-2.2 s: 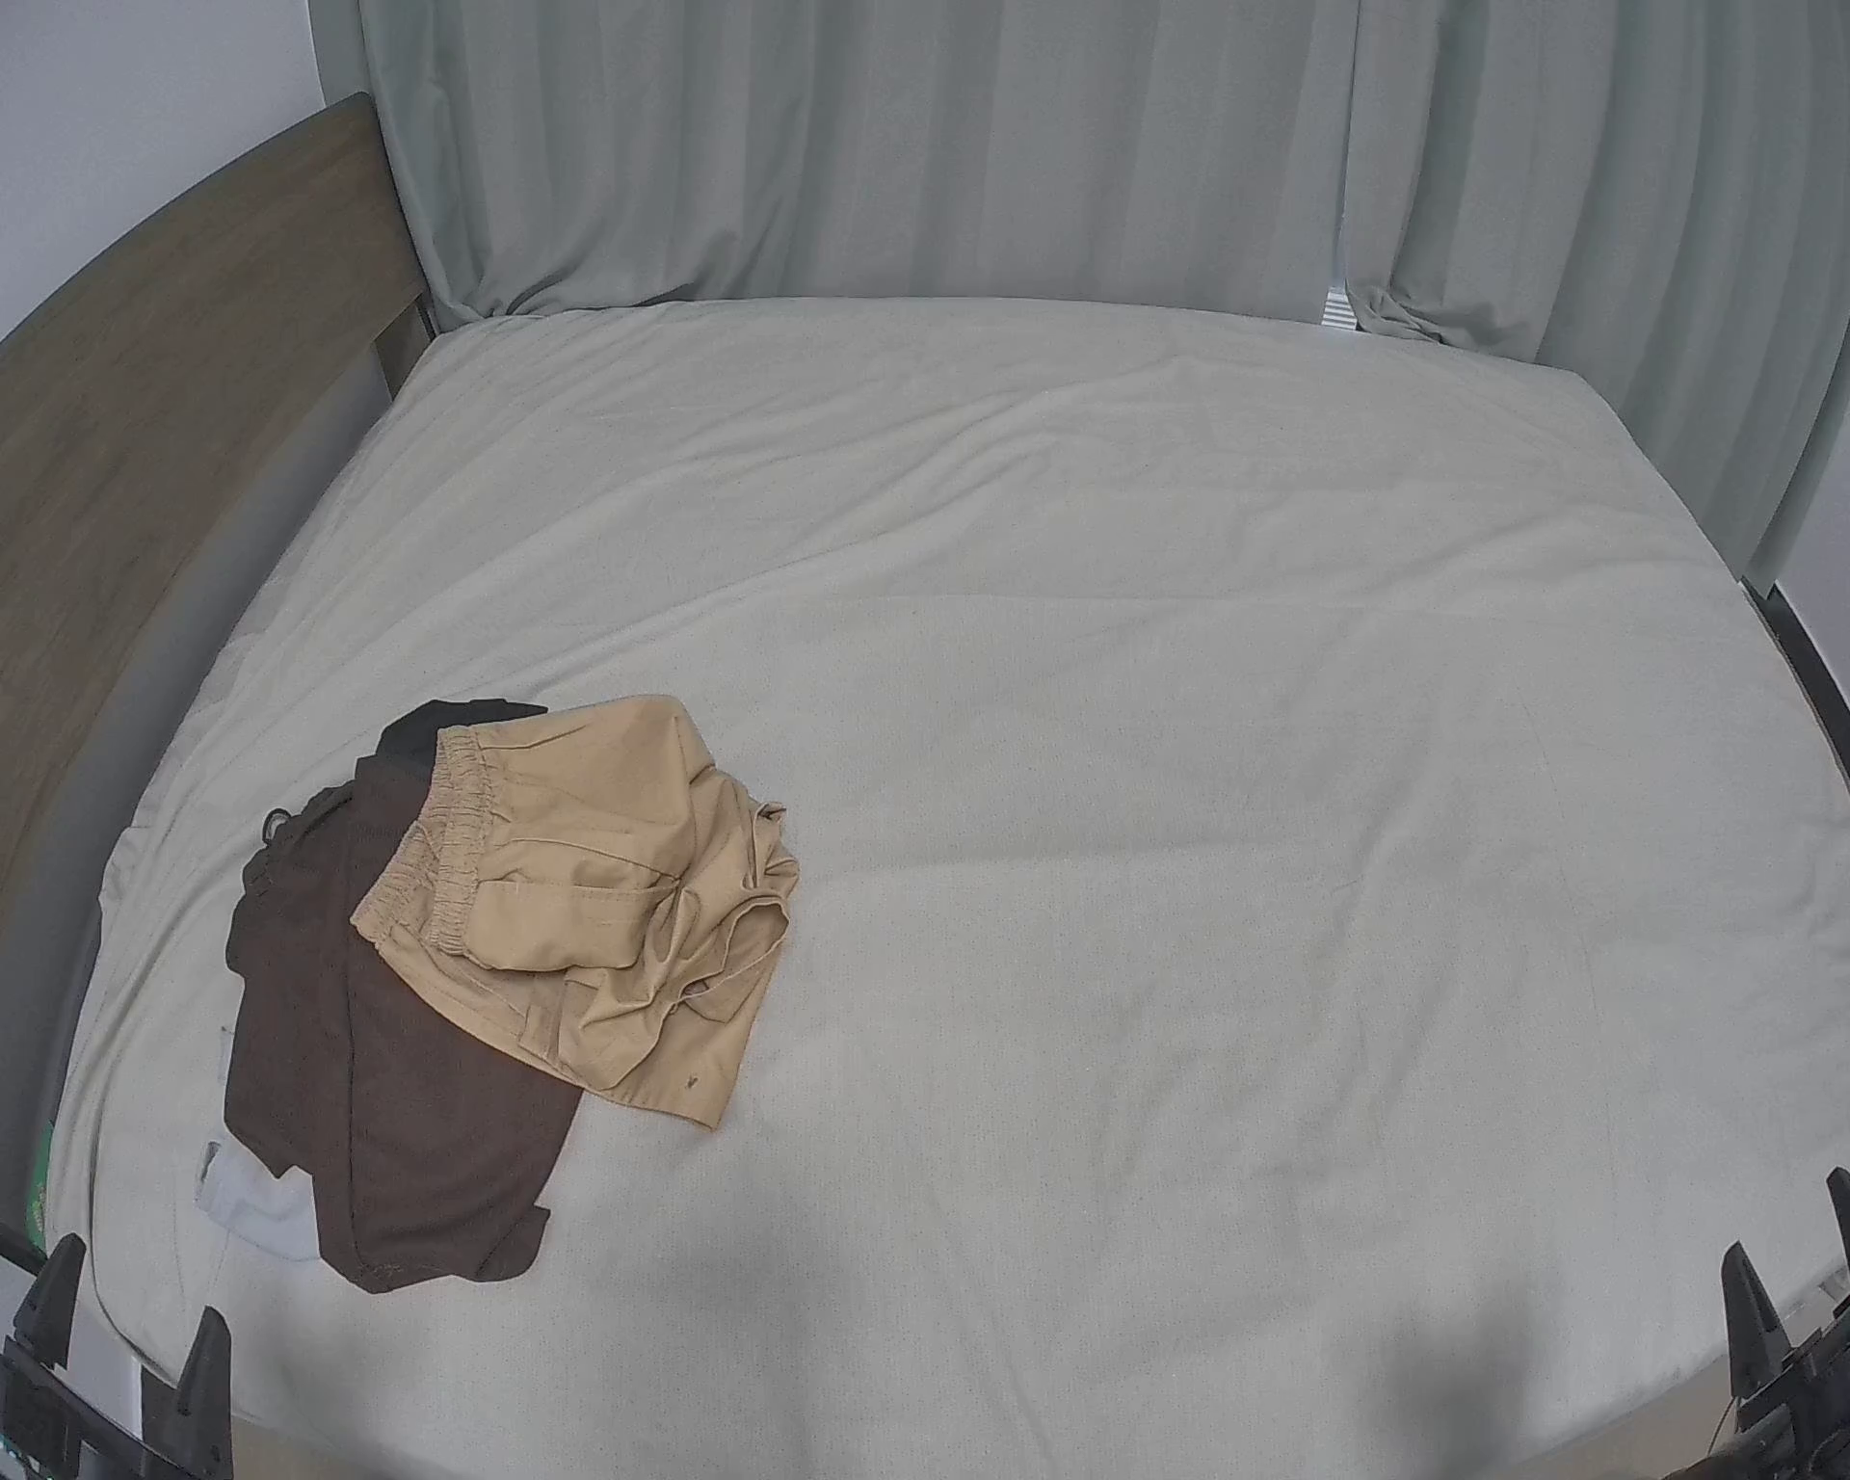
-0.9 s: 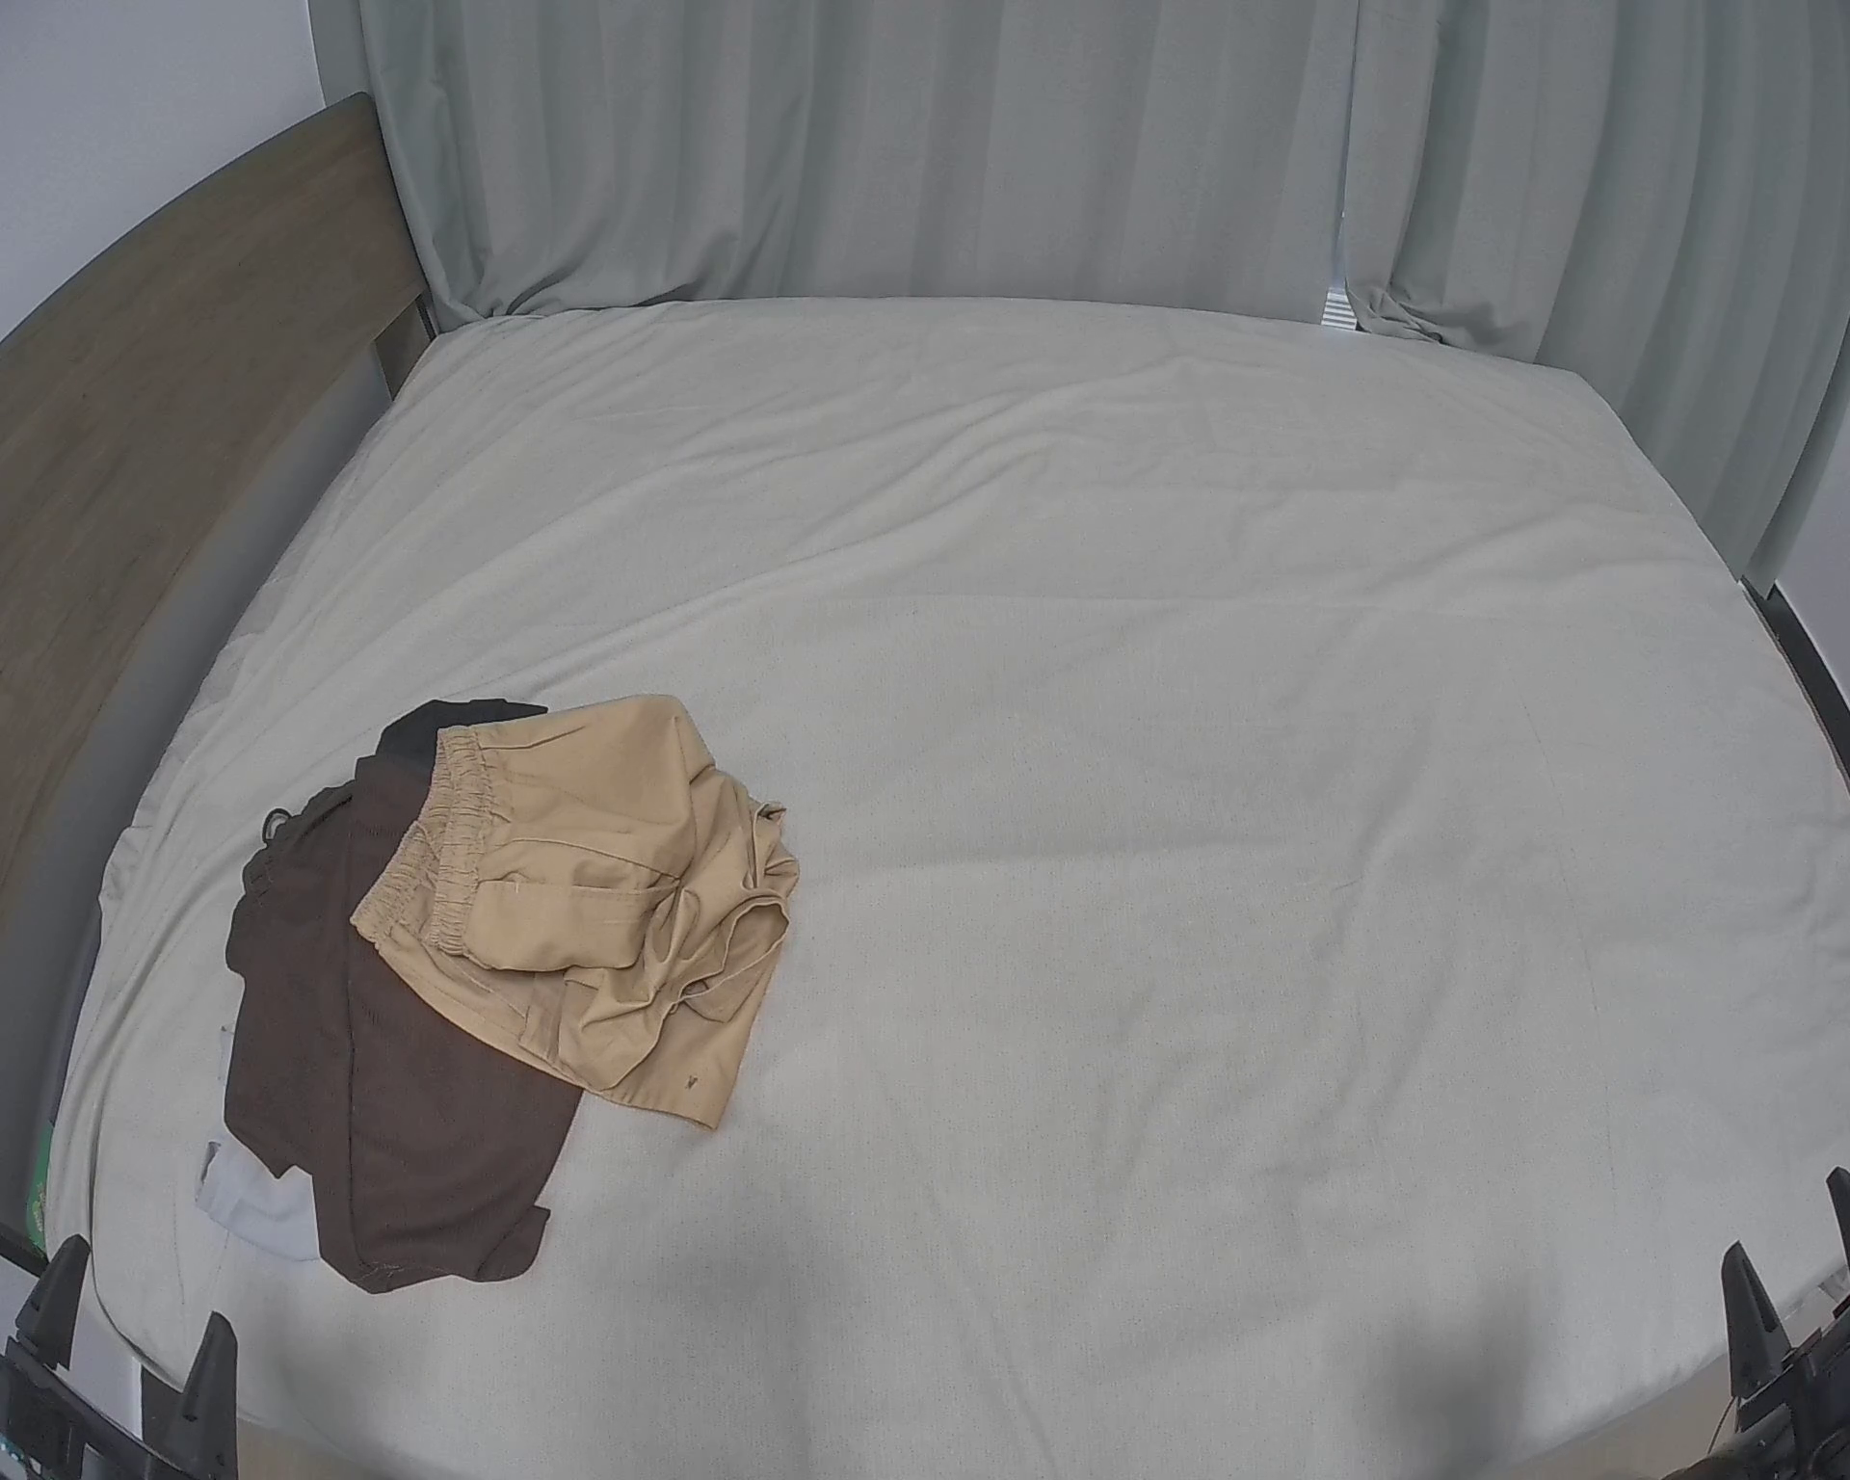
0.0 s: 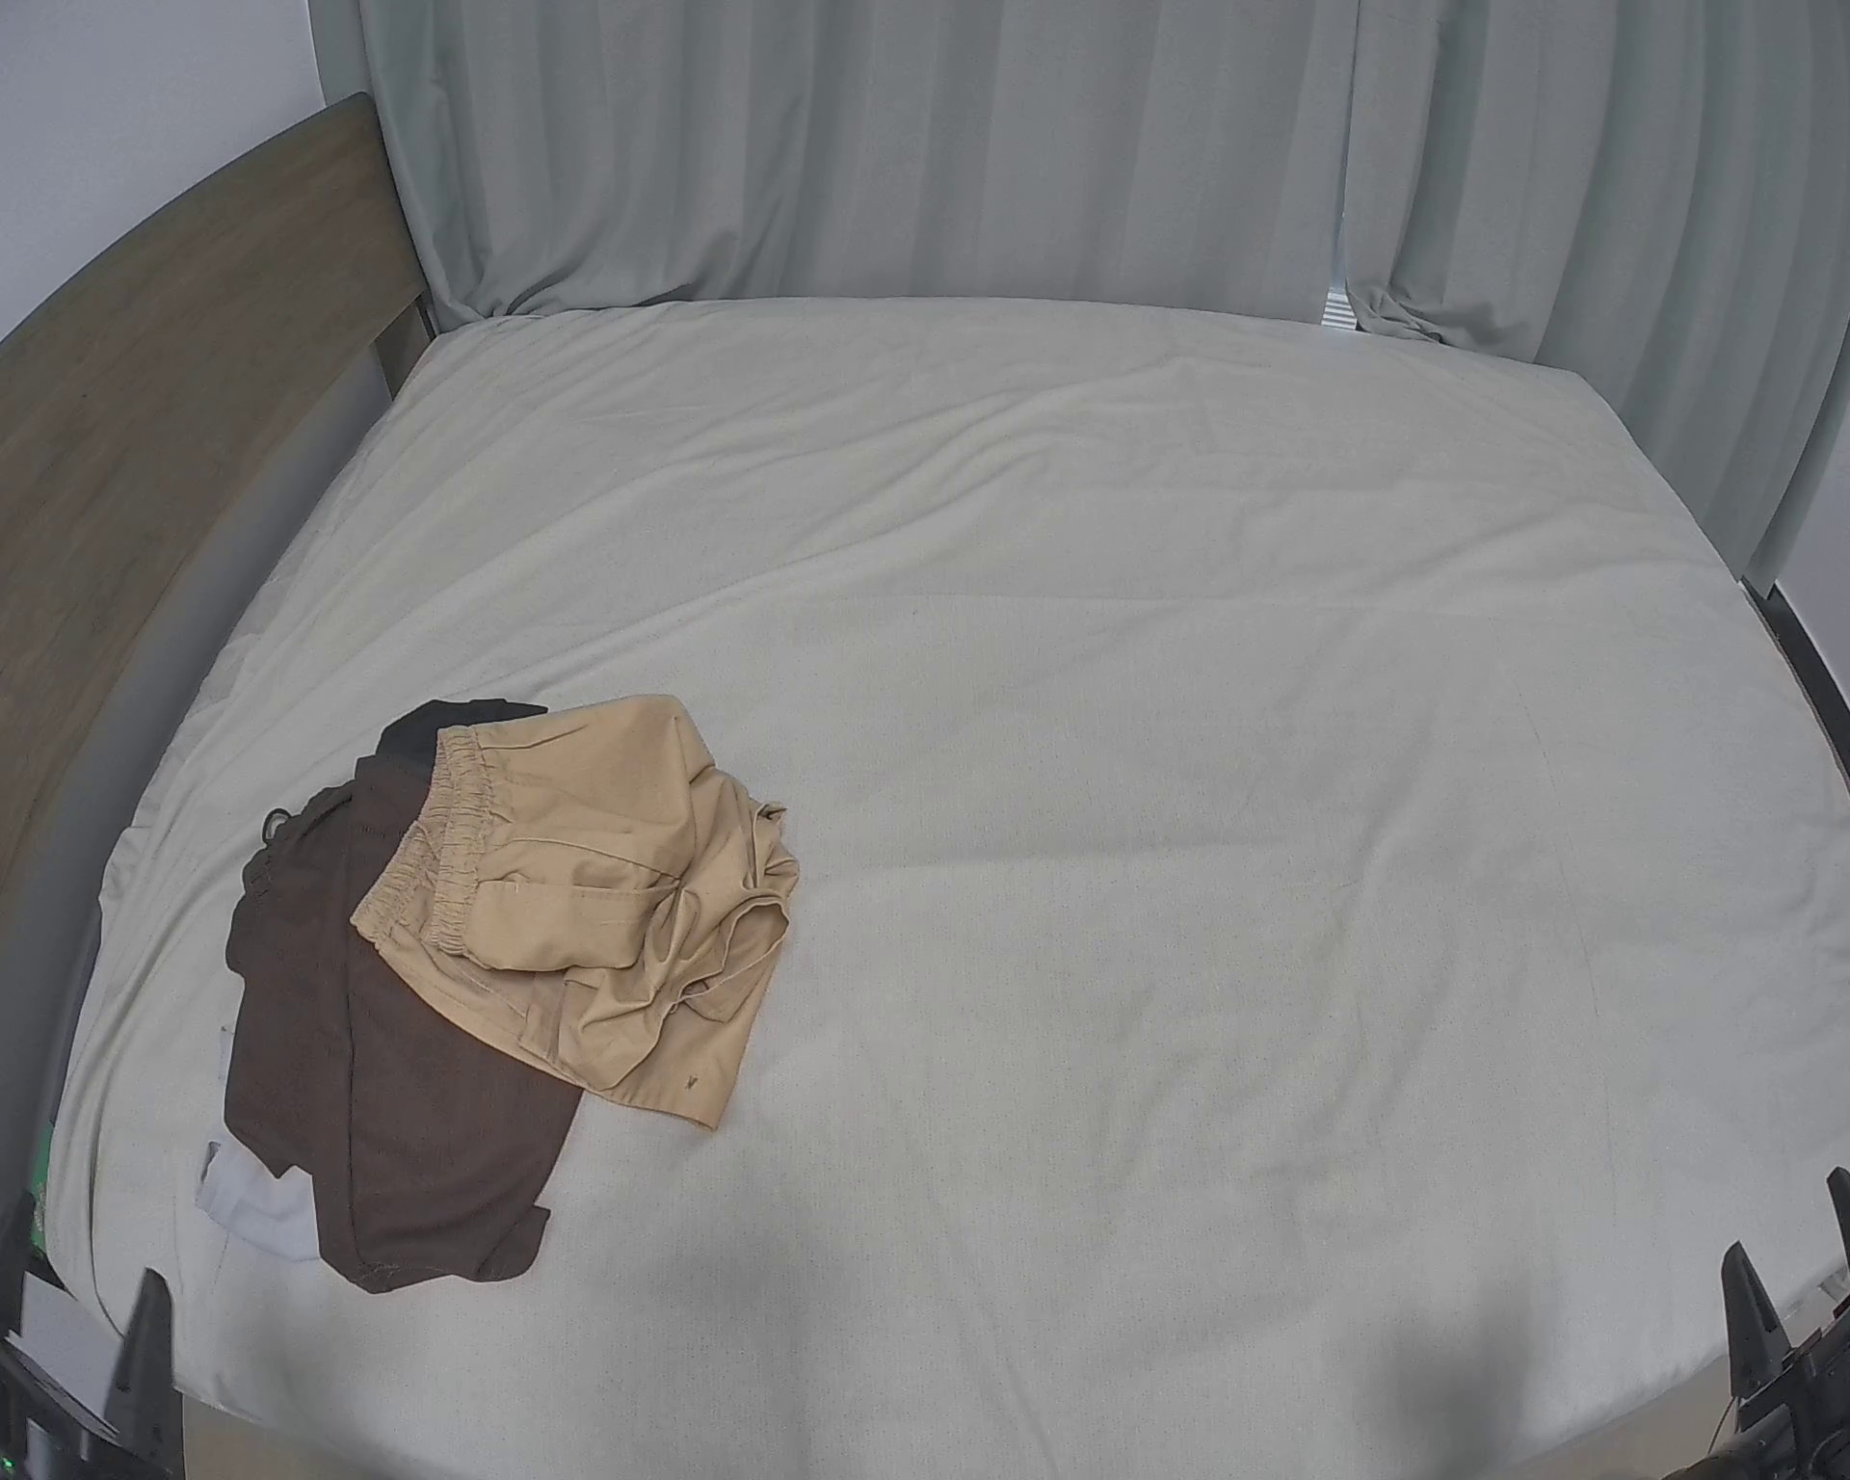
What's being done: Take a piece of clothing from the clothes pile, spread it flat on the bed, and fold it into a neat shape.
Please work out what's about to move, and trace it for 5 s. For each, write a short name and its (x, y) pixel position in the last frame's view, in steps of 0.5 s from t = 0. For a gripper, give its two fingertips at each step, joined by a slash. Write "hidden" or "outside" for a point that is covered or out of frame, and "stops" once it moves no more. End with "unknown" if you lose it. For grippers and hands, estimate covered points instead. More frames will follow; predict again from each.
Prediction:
robot's left gripper: (35, 1195)/(158, 1277) (29, 1109)/(117, 1195) (80, 1042)/(144, 1106) (170, 1008)/(234, 1082) (242, 973)/(309, 1031) (274, 897)/(338, 917) (319, 851)/(380, 865) (326, 849)/(374, 849) (356, 840)/(408, 839) (383, 841)/(434, 839) (406, 840)/(457, 837)

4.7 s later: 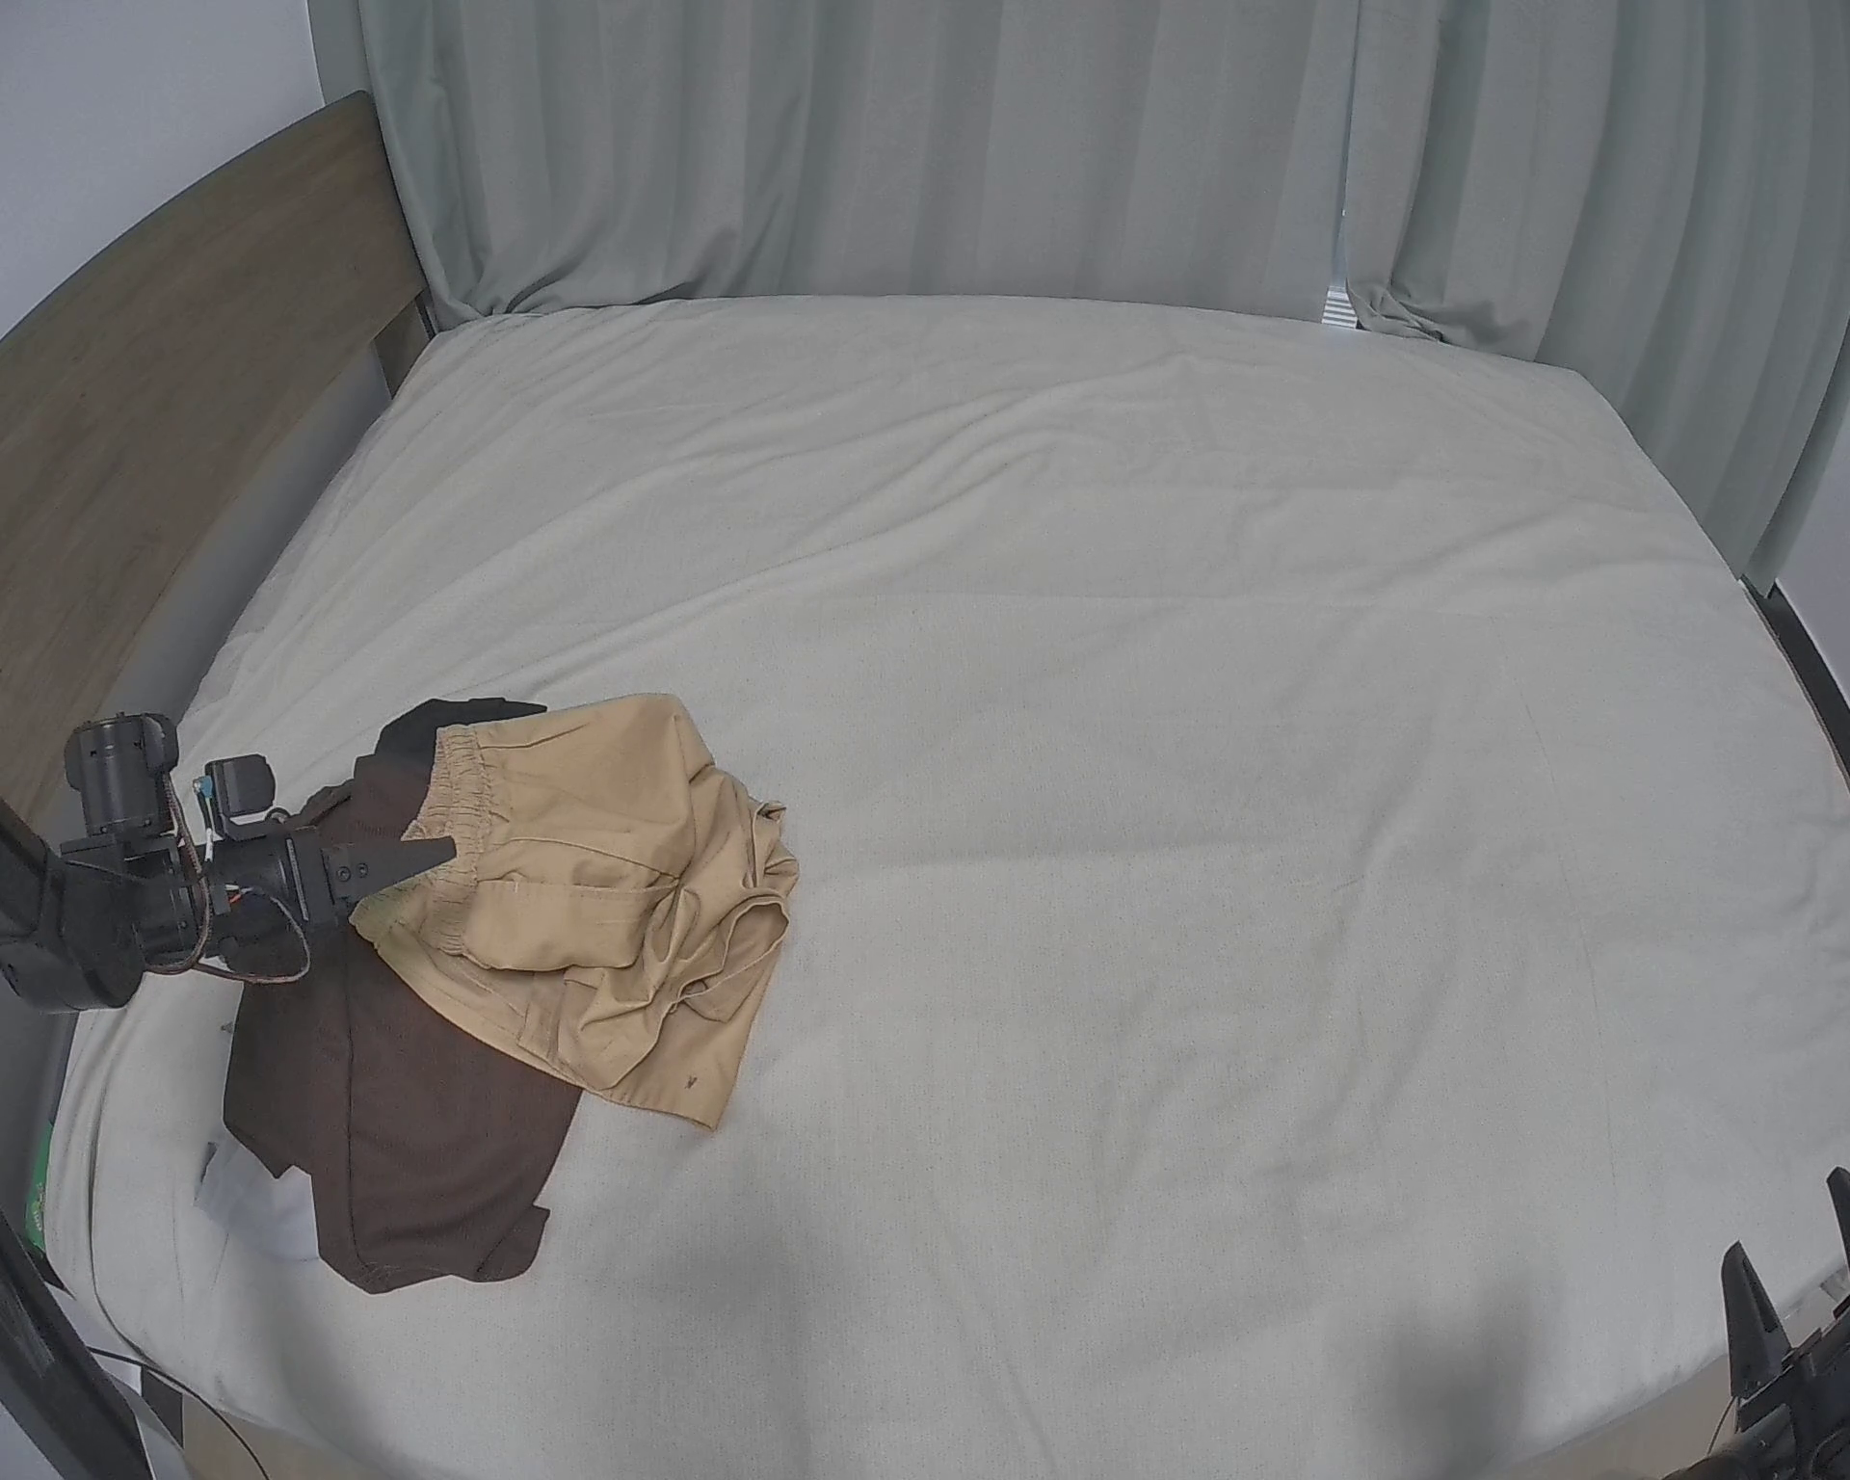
robot's left gripper: (393, 848)/(445, 846) (421, 851)/(472, 848) (473, 850)/(527, 852) (504, 861)/(559, 866) (537, 867)/(541, 867) (530, 837)/(533, 838) (500, 805)/(503, 804) (469, 797)/(473, 796) (456, 787)/(460, 785) (491, 770)/(495, 766) (531, 701)/(534, 694)

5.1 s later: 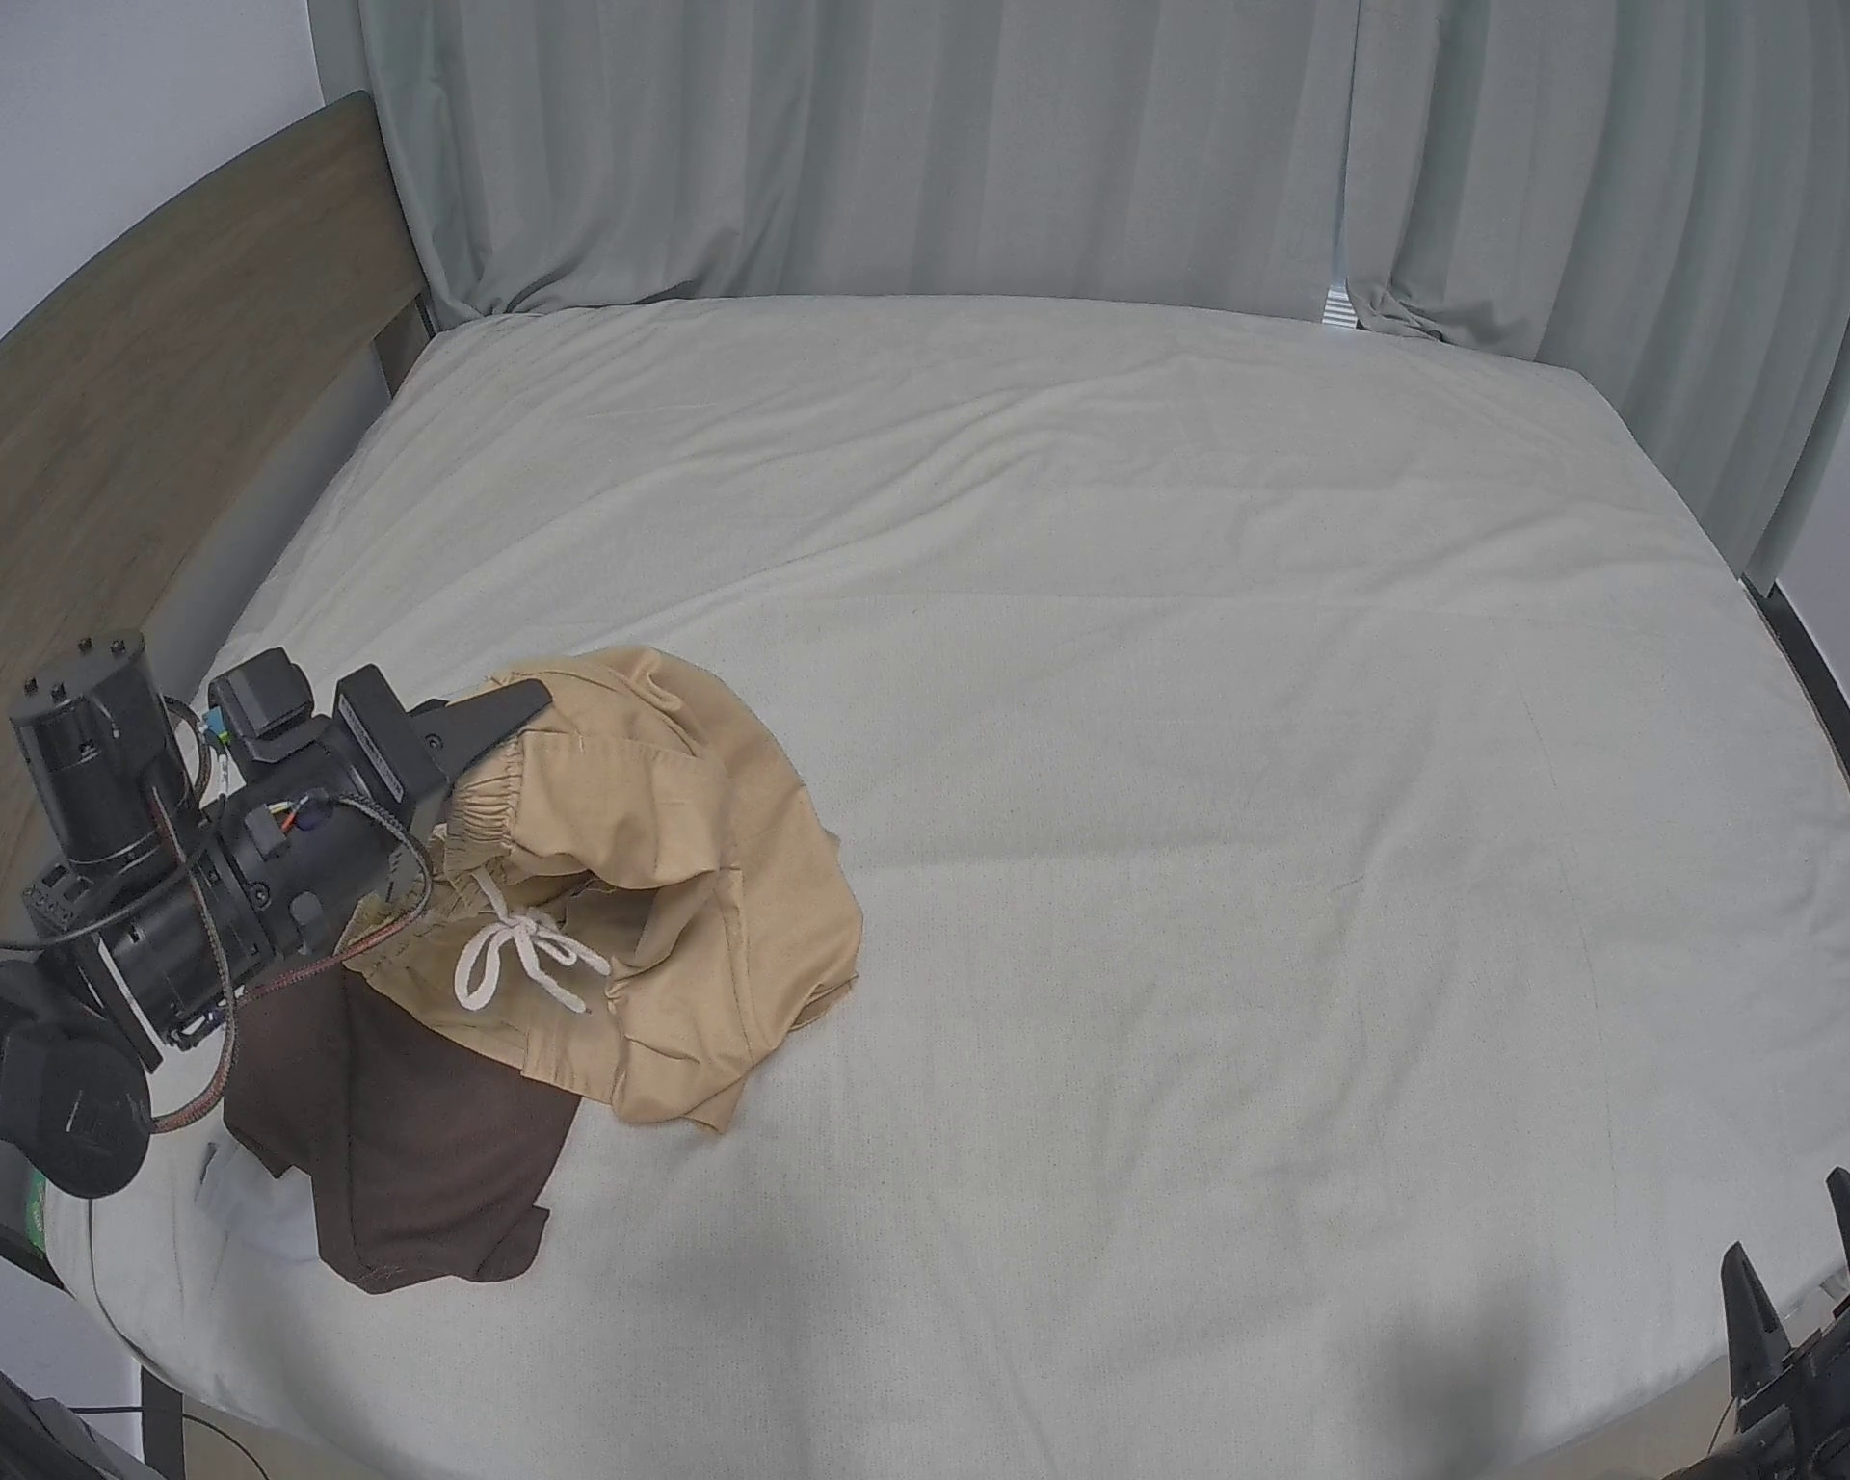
tan drawstring shorts: (613, 887) (619, 882) (639, 885) (740, 895) (833, 918) (945, 953) (1067, 987) (1252, 974) (1332, 963) (1192, 1015) (1067, 1038)
robot's left gripper: (535, 695)/(539, 689) (553, 654)/(556, 646) (588, 613)/(591, 604) (665, 552)/(667, 540) (830, 504)/(834, 490) (1110, 548)/(1116, 534) (1363, 595)/(1370, 581) (1545, 513)/(1551, 498) (1597, 441)/(1601, 425) (1212, 757)/(1218, 747) (904, 834)/(909, 827)

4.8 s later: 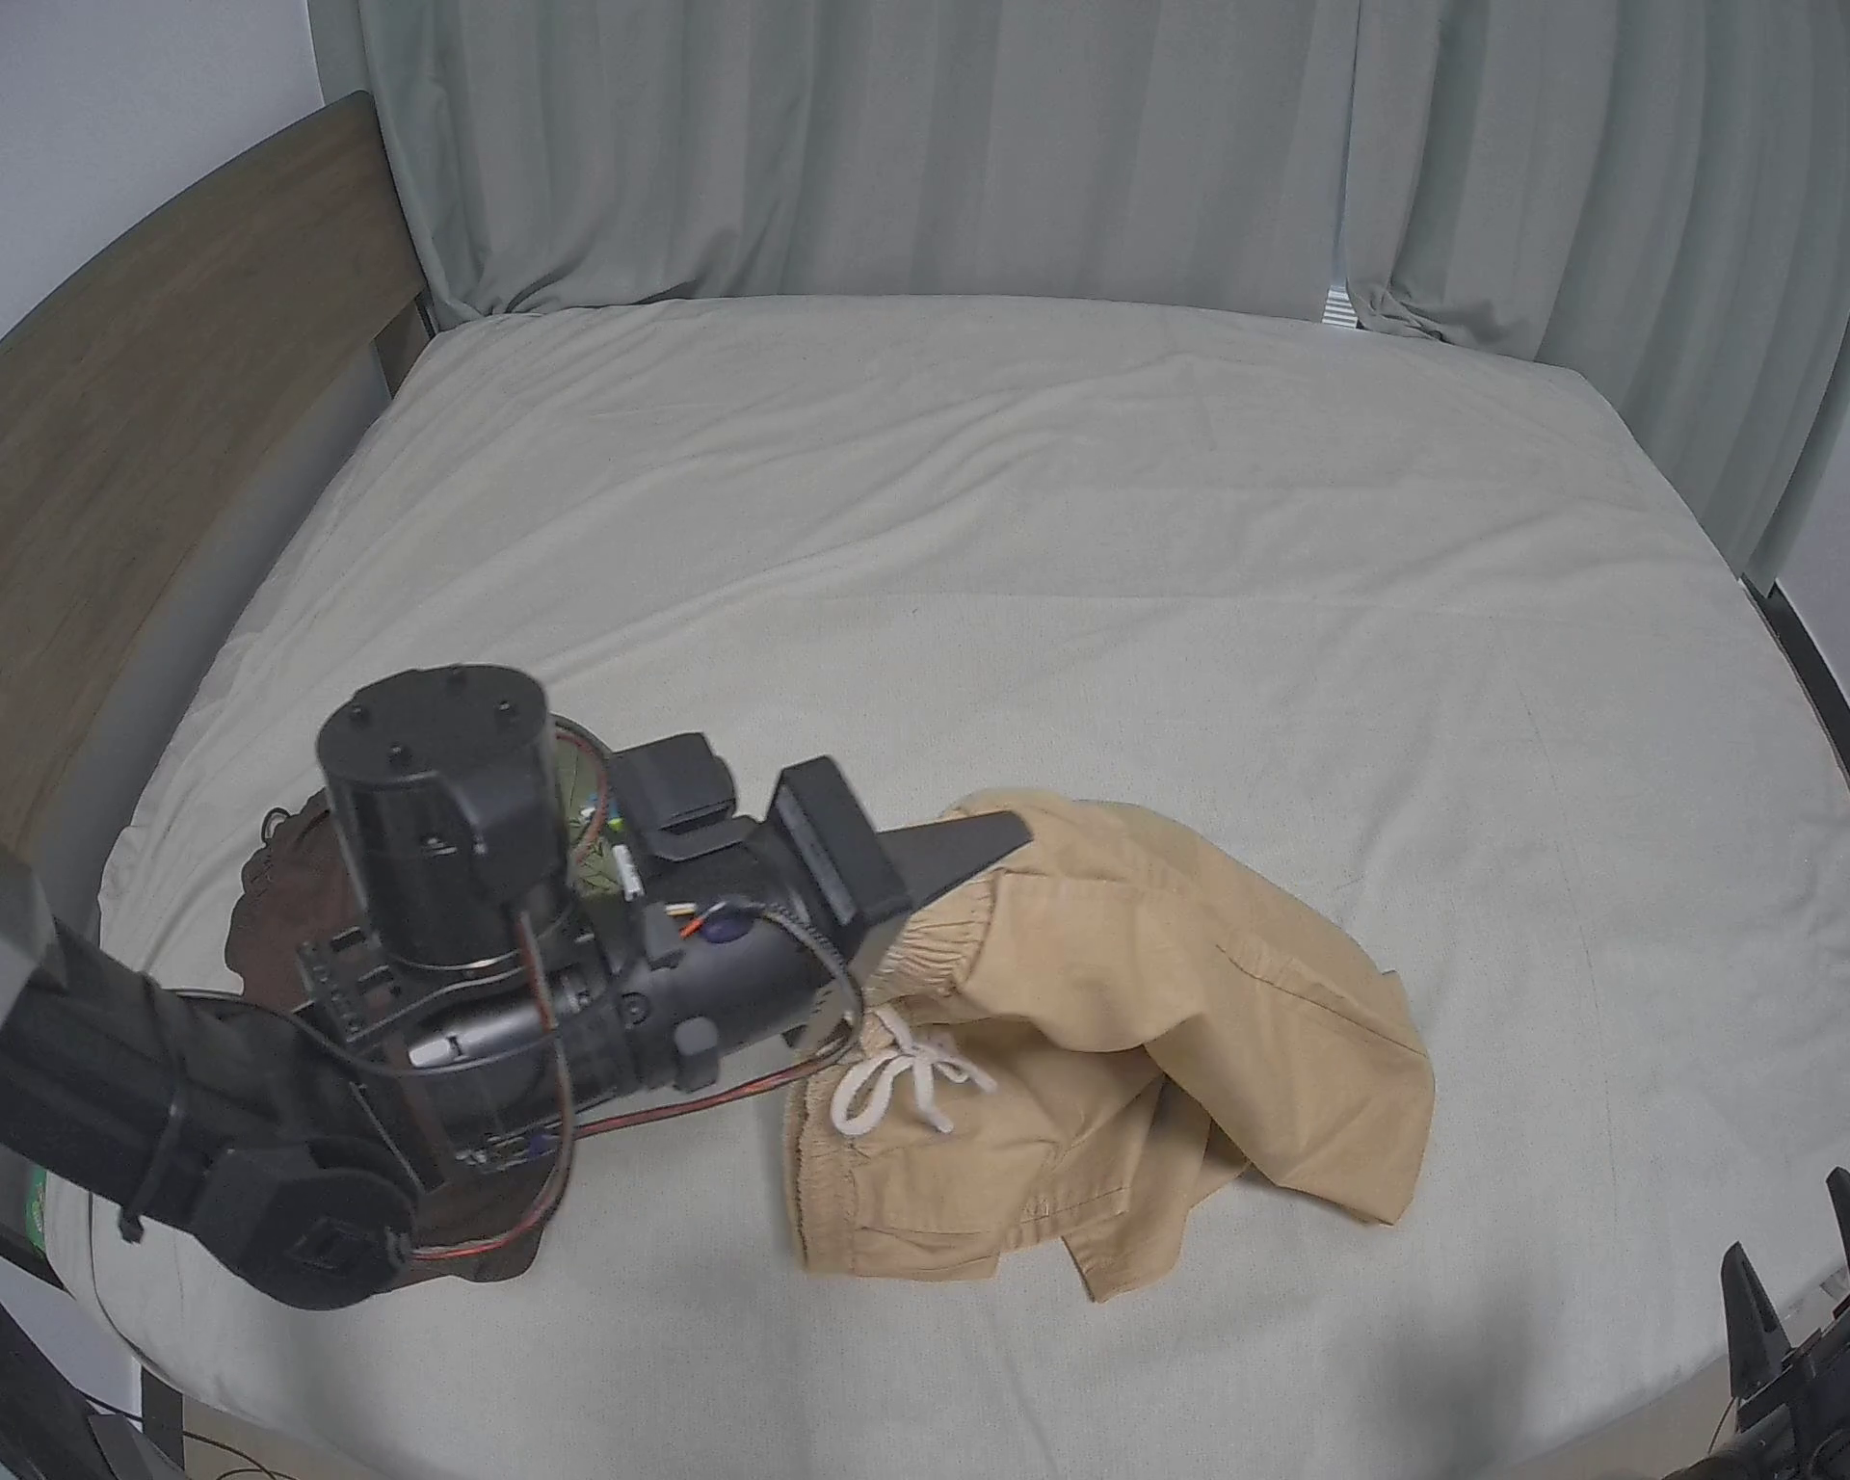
tan drawstring shorts: (1093, 1041) (1028, 1033) (987, 1032) (983, 1041) (979, 1049) stops
robot's left gripper: (1022, 829)/(1028, 821) (776, 840)/(781, 834) (657, 887)/(661, 884) (653, 939)/(657, 937) (654, 920)/(658, 918) (669, 915)/(673, 913) (668, 900)/(672, 900) (669, 899)/(673, 899) (668, 899)/(672, 898) (644, 895)/(649, 894) (649, 916)/(653, 915)
robot's right gripper: (1742, 1238)/(1838, 1168) (1742, 1238)/(1838, 1168) (1742, 1237)/(1838, 1167) (1741, 1238)/(1838, 1167) (1782, 1199)/outside (1845, 1149)/outside (1813, 1024)/(1775, 897) (1600, 880)/(1610, 828) (1487, 904)/(1526, 885) (1422, 940)/(1466, 942) (1373, 948)/(1421, 968)

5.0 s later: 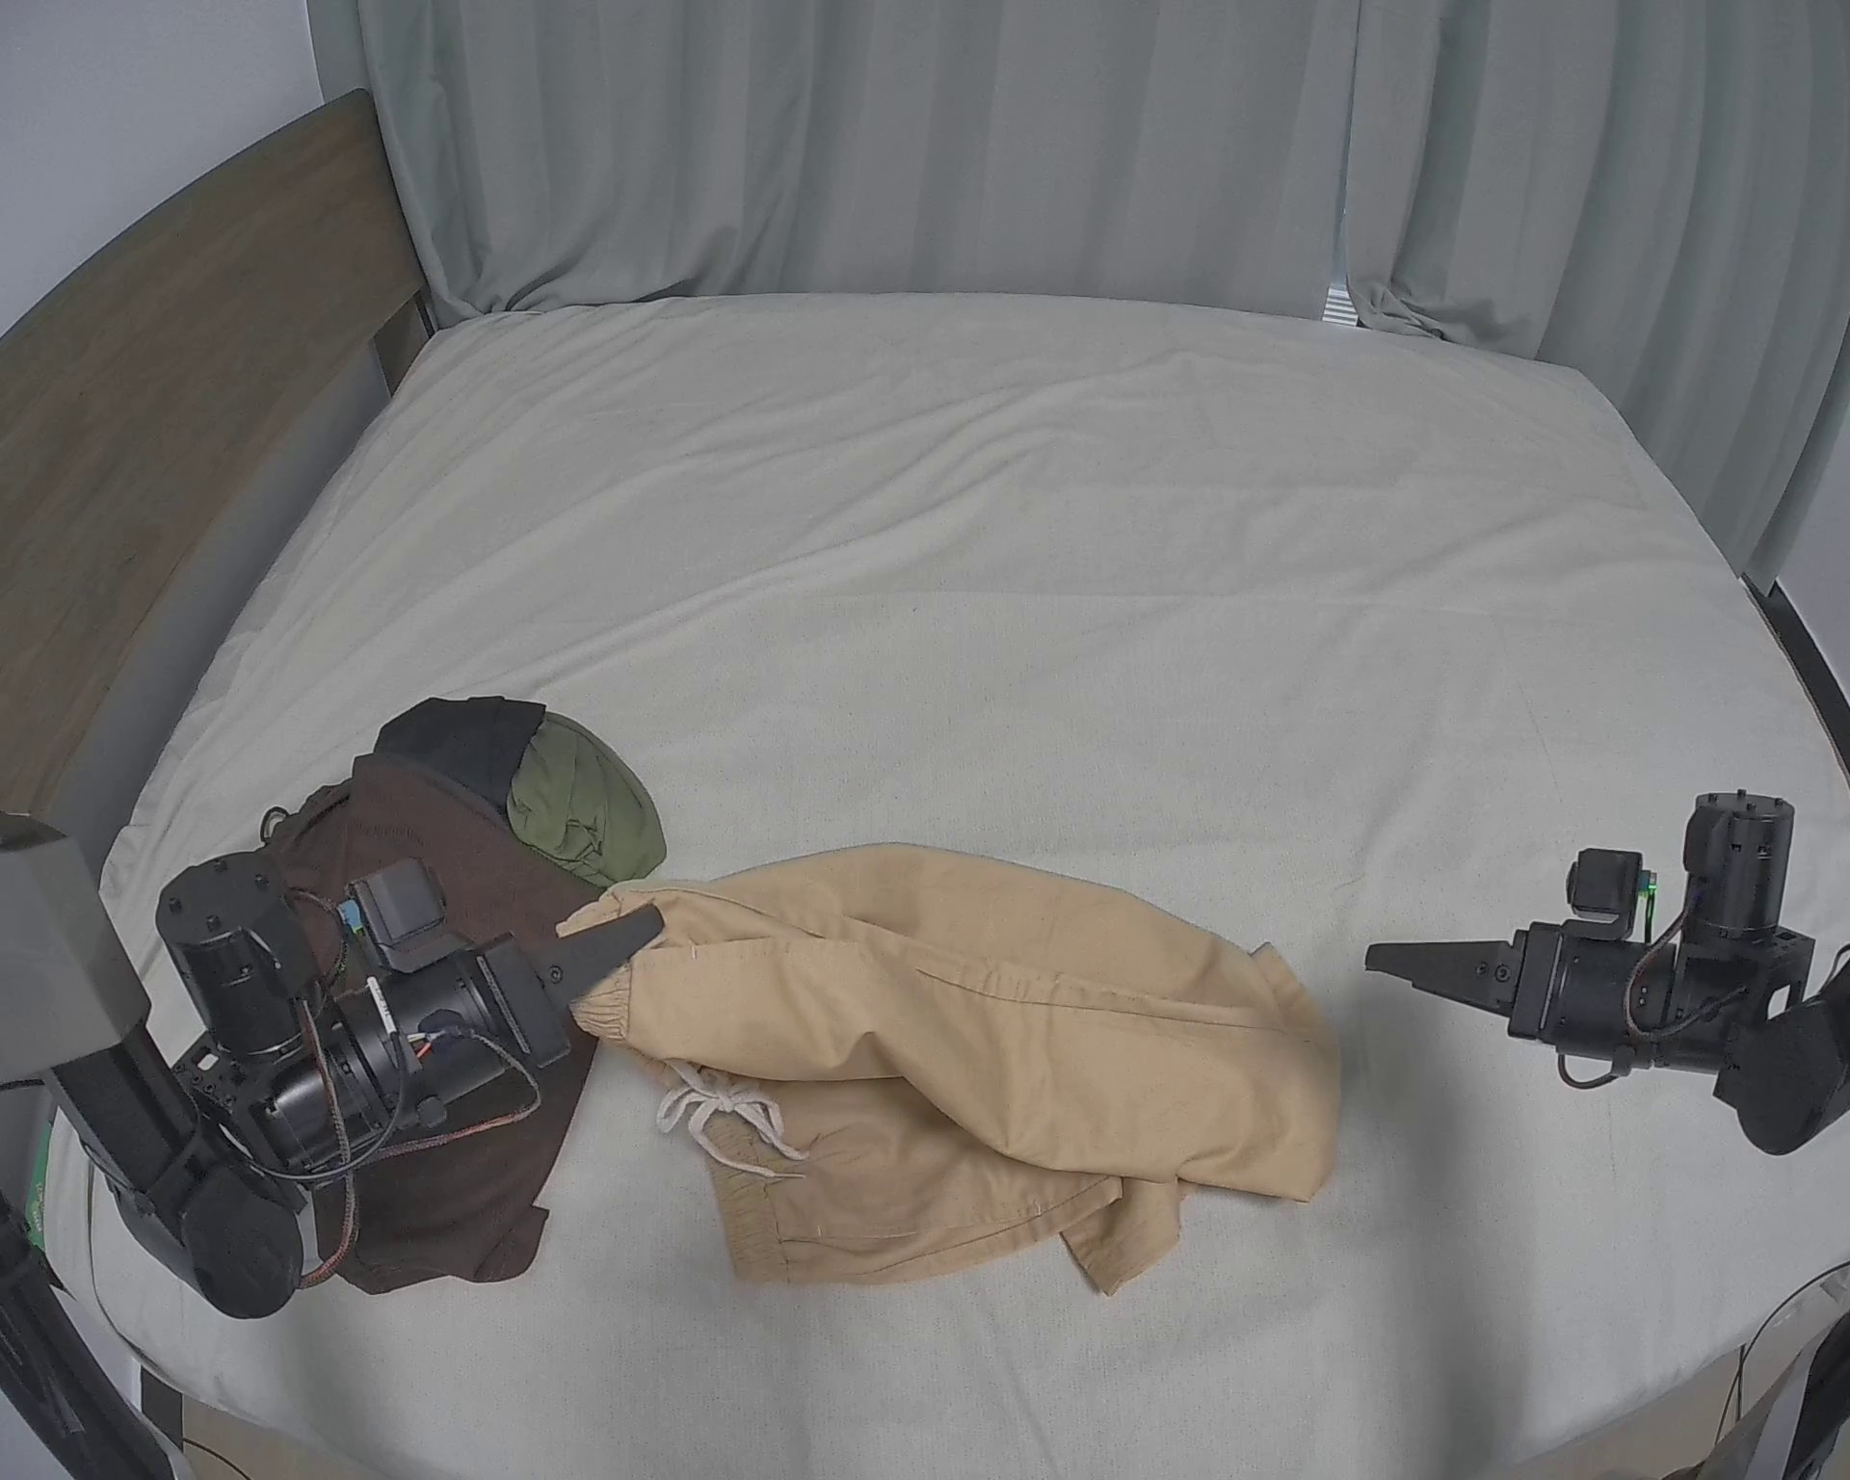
tan drawstring shorts: (971, 1052) (971, 1052) (971, 1052) (971, 1052) (976, 1052) (977, 1052) (977, 1052) (979, 1051) (977, 1039) (961, 1012) (946, 985)
robot's left gripper: (649, 916)/(653, 915) (646, 914)/(650, 913) (645, 914)/(649, 913) (645, 913)/(649, 913) (647, 917)/(651, 916) (648, 923)/(653, 923) (650, 926)/(655, 926) (650, 927)/(655, 926) (648, 923)/(653, 923) (637, 867)/(642, 866) (606, 774)/(610, 773)
robot's right gripper: (1373, 948)/(1421, 968) (1346, 977)/(1396, 998) (1312, 988)/(1363, 1019) (1268, 1010)/(1315, 1045) (1283, 1010)/(1315, 1040) (1333, 979)/(1345, 1004) (1258, 1004)/(1283, 1026) (1252, 997)/(1258, 1001) (1289, 961)/(1290, 962) (1305, 927)/(1306, 928) (1323, 889)/(1324, 889)

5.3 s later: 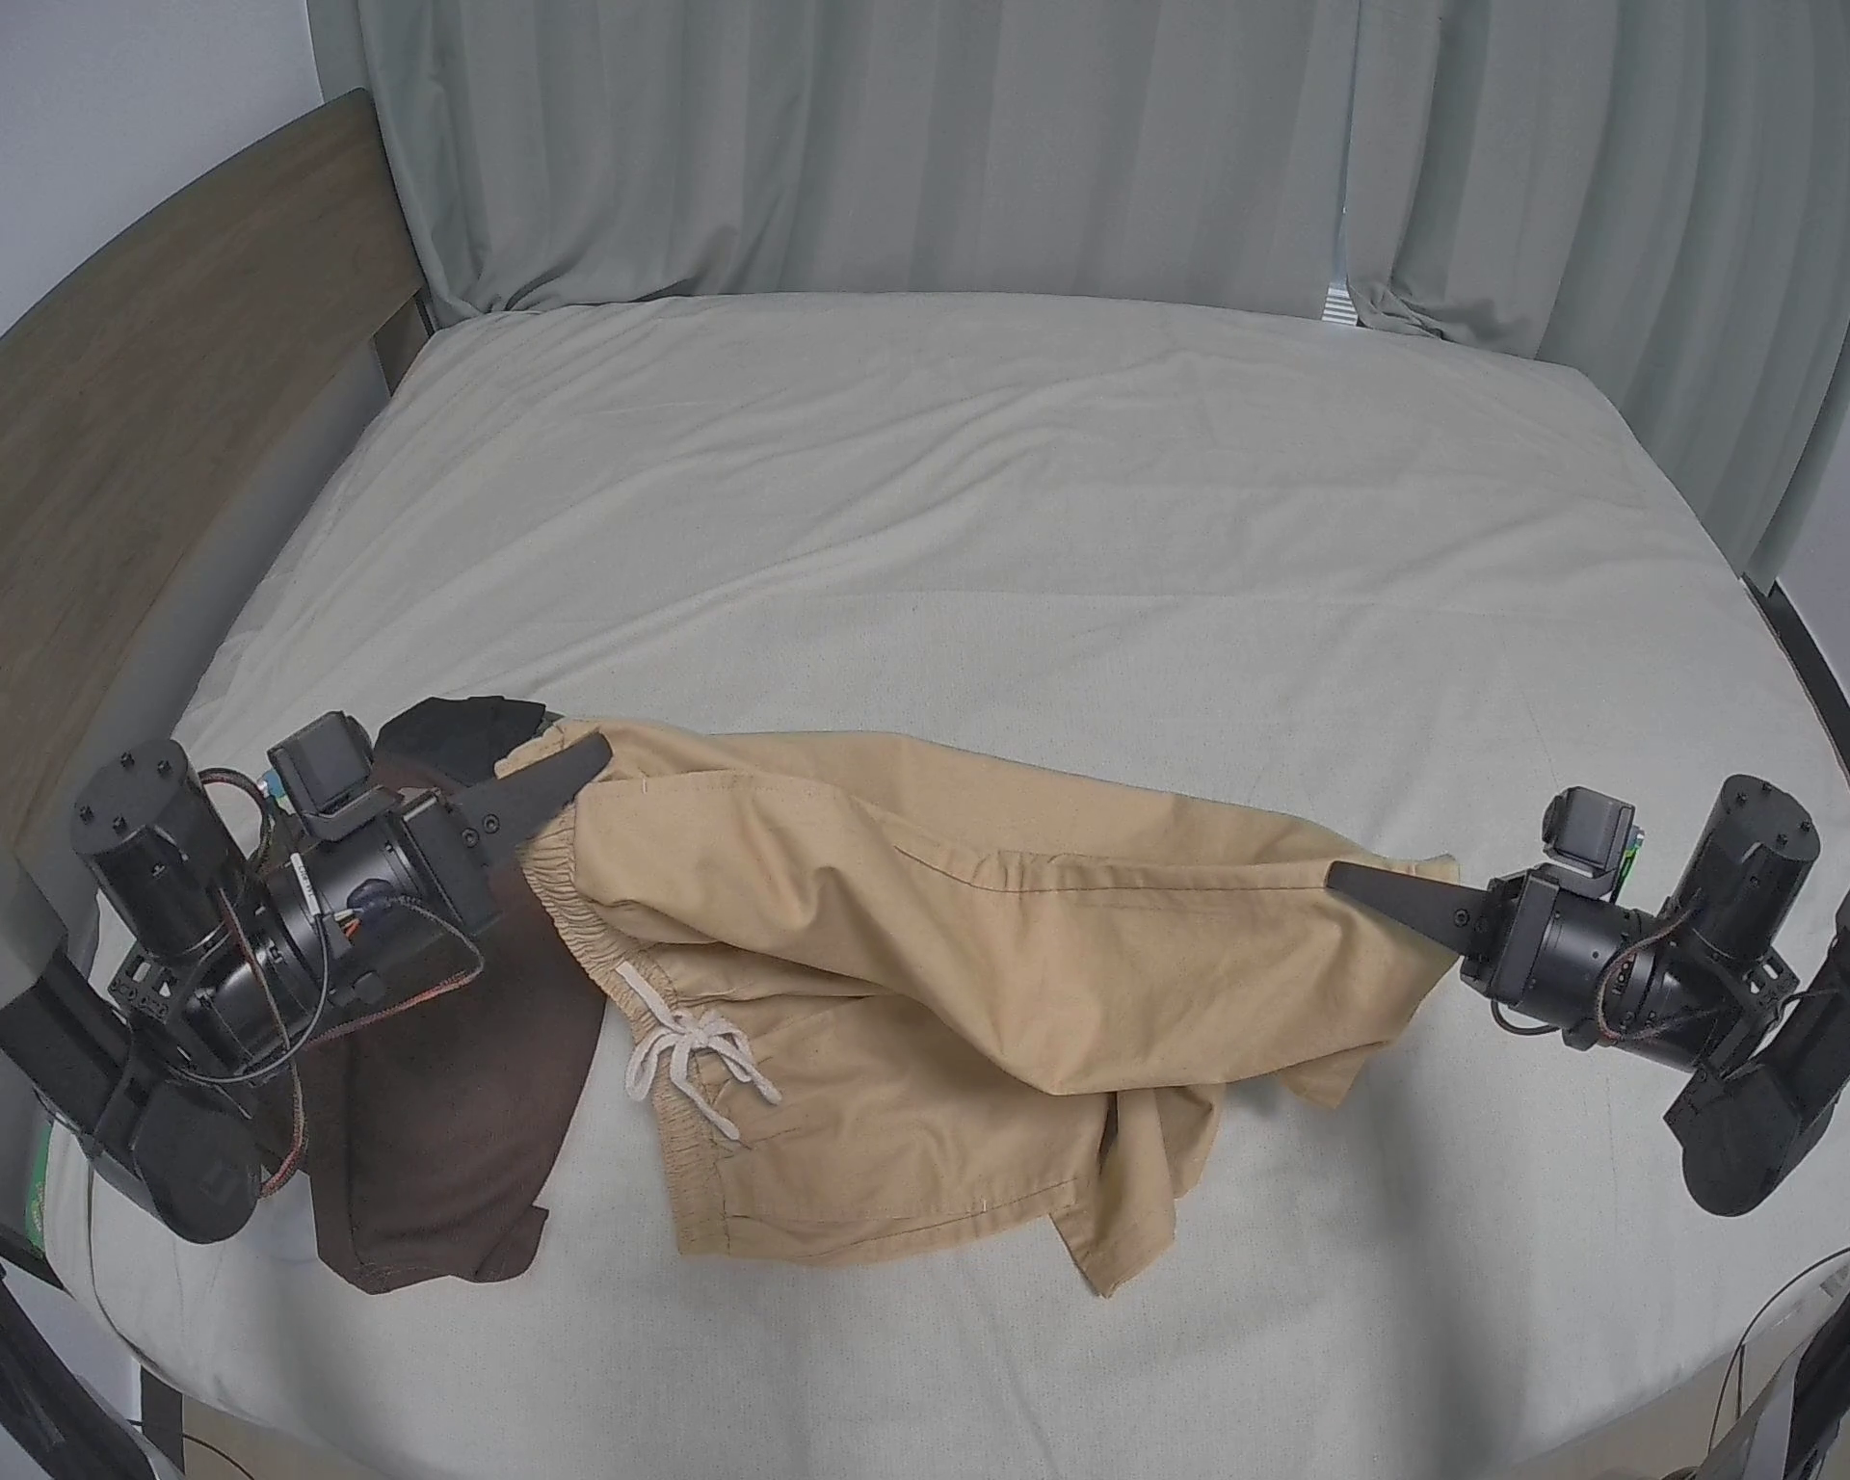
tan drawstring shorts: (936, 968) (934, 955) (931, 942) (932, 928) (936, 916) (938, 913) (939, 910) (939, 909) (937, 900) (929, 880) (920, 871)
robot's left gripper: (594, 745)/(599, 744) (551, 721)/(554, 721) (526, 718)/(529, 718) (516, 712)/(519, 712) (506, 708)/(509, 708) (494, 702)/(498, 702) (493, 706)/(496, 706) (492, 710)/(495, 710) (510, 704)/(513, 704) (526, 672)/(530, 671) (547, 655)/(551, 653)
robot's right gripper: (1338, 866)/(1338, 867) (1364, 825)/(1364, 825) (1394, 780)/(1394, 781) (1420, 748)/(1420, 749) (1443, 722)/(1443, 723) (1464, 708)/(1464, 709) (1474, 698)/(1474, 699) (1479, 697)/(1479, 699) (1452, 663)/(1452, 664) (1402, 627)/(1403, 628) (1377, 617)/(1378, 618)

